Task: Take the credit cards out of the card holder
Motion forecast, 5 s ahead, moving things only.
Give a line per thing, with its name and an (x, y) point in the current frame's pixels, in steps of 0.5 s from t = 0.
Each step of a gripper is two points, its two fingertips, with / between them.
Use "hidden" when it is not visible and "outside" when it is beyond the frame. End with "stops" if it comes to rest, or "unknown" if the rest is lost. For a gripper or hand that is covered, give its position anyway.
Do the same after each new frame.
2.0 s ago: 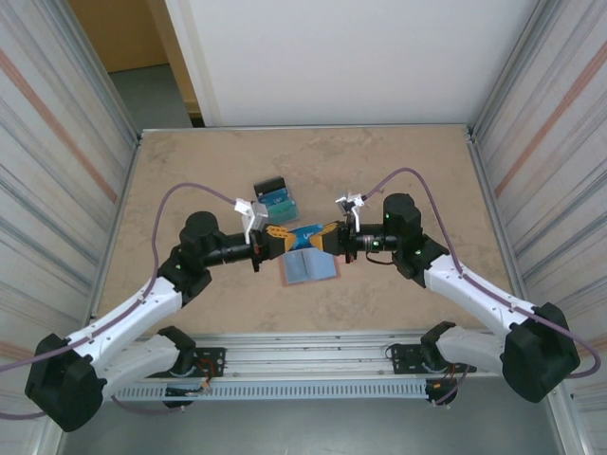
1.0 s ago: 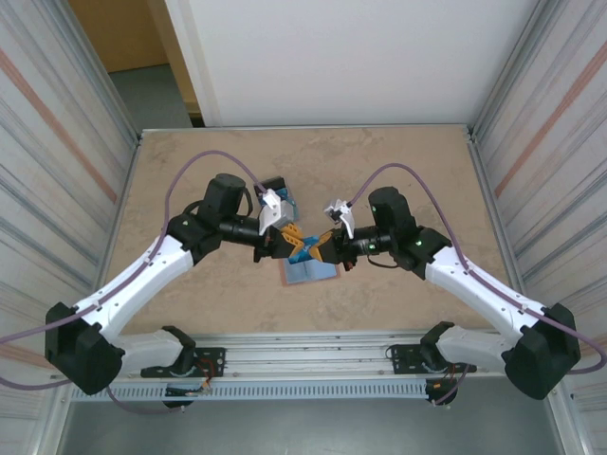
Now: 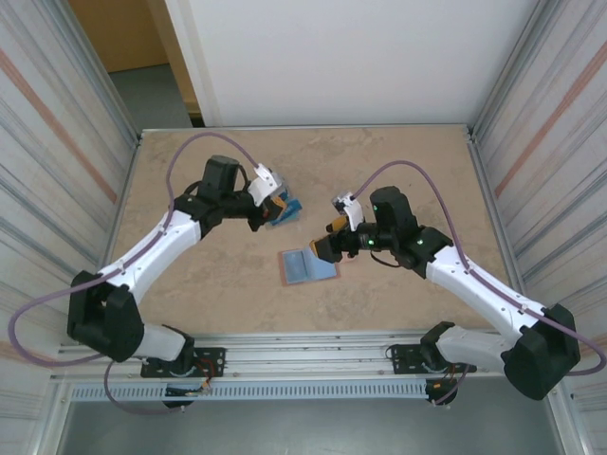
blue credit card with logo: (285, 211) (275, 187) (278, 194) stops
robot's left gripper: (286, 207)/(287, 208) (277, 181)/(277, 181) (282, 189)/(282, 189) (280, 191)/(281, 191) (278, 193)/(278, 193) (277, 192)/(278, 195) (265, 170)/(276, 189) (226, 185)/(256, 204) (203, 219)/(237, 220) (201, 224)/(234, 223) (201, 224)/(234, 223)
robot's right gripper: (311, 242)/(326, 226) (319, 228)/(348, 218) (324, 225)/(355, 217) (324, 225)/(355, 217) (324, 225)/(356, 216) (324, 223)/(355, 215) (318, 229)/(349, 219) (303, 244)/(328, 235) (281, 267)/(297, 258) (281, 273)/(297, 265) (286, 270)/(293, 267)

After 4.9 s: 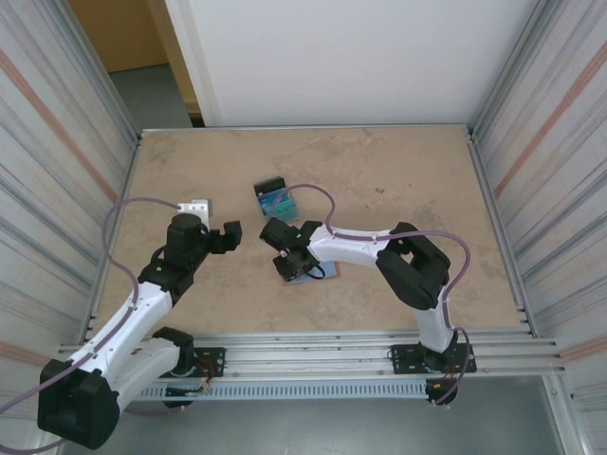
robot's left gripper: (201, 224)/(234, 223) (205, 222)/(239, 222) (206, 221)/(241, 223) (207, 221)/(242, 223) (224, 225)/(259, 232) (241, 232)/(275, 243) (253, 238)/(285, 249) (258, 246)/(289, 255) (259, 249)/(290, 259) stops
robot's right gripper: (286, 270)/(293, 267) (290, 267)/(296, 264) (299, 261)/(307, 257) (313, 250)/(323, 247) (329, 253)/(339, 250) (334, 250)/(344, 247) (336, 241)/(343, 240) (316, 252)/(322, 252) (308, 252)/(314, 252) stops

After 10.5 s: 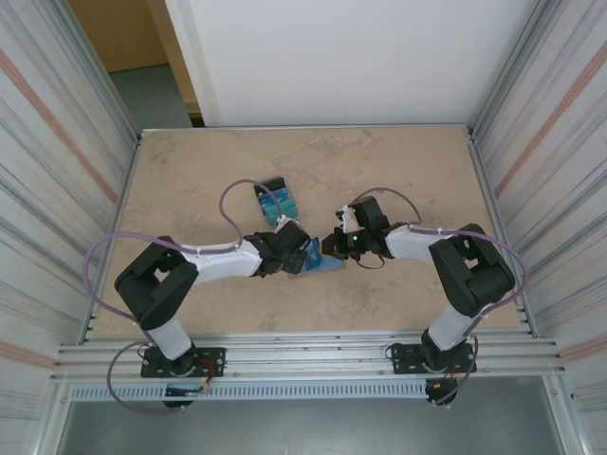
blue patterned credit card: (312, 254) (316, 248) (319, 242) (315, 254) (313, 260) (308, 250) (306, 243) (304, 236) (303, 232) (307, 242) (308, 247)
robot's left gripper: (266, 244)/(296, 256) (264, 235)/(296, 247) (282, 221)/(303, 237) (303, 235)/(311, 248) (310, 251)/(310, 251) (310, 251)/(310, 251) (294, 233)/(294, 233) (296, 228)/(296, 228) (289, 222)/(296, 233) (301, 226)/(305, 238) (312, 238)/(312, 242)
robot's right gripper: (319, 249)/(319, 249) (330, 241)/(330, 241) (322, 240)/(322, 240) (316, 247)/(316, 246) (319, 252)/(319, 252) (316, 247)/(328, 233) (325, 236)/(337, 224) (312, 233)/(314, 228) (308, 235)/(308, 235) (311, 244)/(311, 244) (312, 249)/(312, 248)

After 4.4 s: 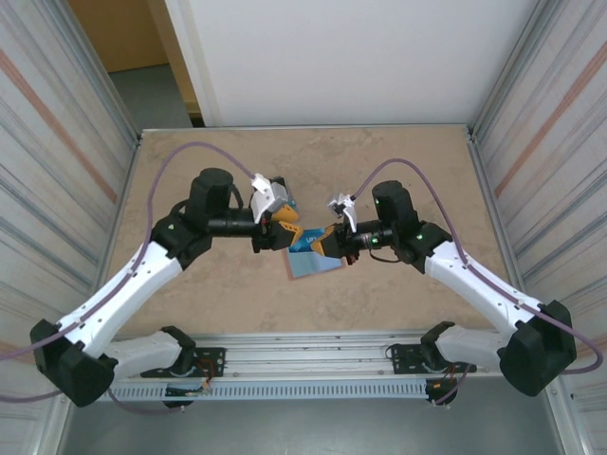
blue patterned credit card: (306, 241) (308, 245) (306, 243) (290, 220) (278, 199) stops
robot's left gripper: (298, 219)/(302, 233) (310, 236)/(311, 243) (313, 242)/(313, 242) (288, 211)/(288, 211) (279, 195)/(279, 195) (281, 191)/(281, 191) (280, 192)/(280, 192) (278, 190)/(280, 194) (270, 179)/(282, 195) (216, 192)/(249, 203) (193, 213)/(226, 211)
robot's right gripper: (311, 243)/(311, 242) (312, 248)/(312, 247) (313, 248)/(317, 239) (323, 236)/(337, 215) (326, 226)/(346, 210) (331, 223)/(353, 206) (332, 223)/(354, 208) (333, 219)/(356, 207) (322, 230)/(347, 222) (299, 250)/(316, 242) (287, 262)/(302, 253)

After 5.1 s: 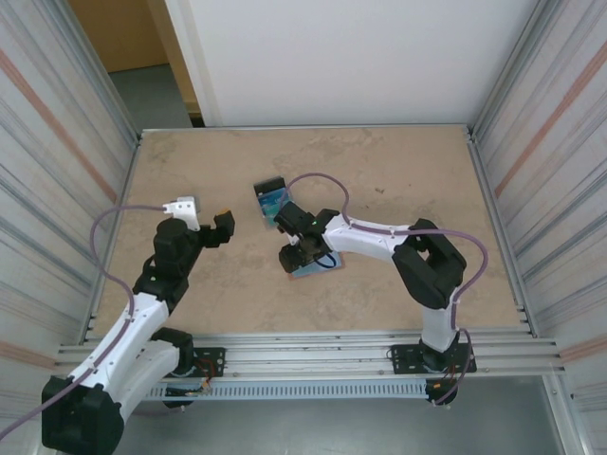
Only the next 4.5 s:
robot's left gripper: (193, 213)/(226, 211) (196, 218)/(228, 214) (197, 219)/(229, 215) (198, 219)/(230, 216) (198, 216)/(230, 213) (200, 216)/(233, 215) (222, 219)/(256, 227) (247, 235)/(278, 248) (260, 242)/(290, 255) (260, 245)/(290, 258)
robot's right gripper: (287, 262)/(302, 254) (287, 267)/(304, 258) (288, 267)/(303, 259) (289, 265)/(302, 258) (293, 259)/(306, 253) (304, 253)/(316, 247) (322, 248)/(334, 244) (332, 248)/(342, 245) (320, 240)/(330, 240) (308, 244)/(310, 244)

